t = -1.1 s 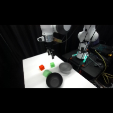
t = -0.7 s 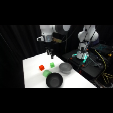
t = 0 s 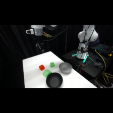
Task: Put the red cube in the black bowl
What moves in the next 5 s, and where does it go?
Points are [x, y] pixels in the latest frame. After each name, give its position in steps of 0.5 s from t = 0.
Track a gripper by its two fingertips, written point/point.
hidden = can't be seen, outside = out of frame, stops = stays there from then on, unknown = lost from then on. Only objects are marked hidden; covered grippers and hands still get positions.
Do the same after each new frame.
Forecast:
red cube: [42, 68] [42, 68] [42, 68] [42, 68] [42, 68] [42, 68] [42, 68] [42, 67] [42, 63] [43, 61] [47, 67]
gripper: [39, 50]/[43, 53] [35, 54]/[38, 57] [36, 59]/[39, 62] [39, 63]/[42, 66] [40, 65]/[43, 68] [41, 66]/[44, 68] [41, 67]/[43, 68] [41, 66]/[43, 68] [42, 62]/[43, 64] [43, 59]/[45, 61] [47, 64]/[48, 67]

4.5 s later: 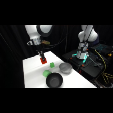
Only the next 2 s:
red cube: [44, 61] [47, 67] [50, 74] [51, 78] [52, 81]
gripper: [44, 59]/[45, 61] [48, 65]/[49, 68] [49, 72]/[50, 76] [50, 76]/[52, 80] [51, 74]/[54, 80]

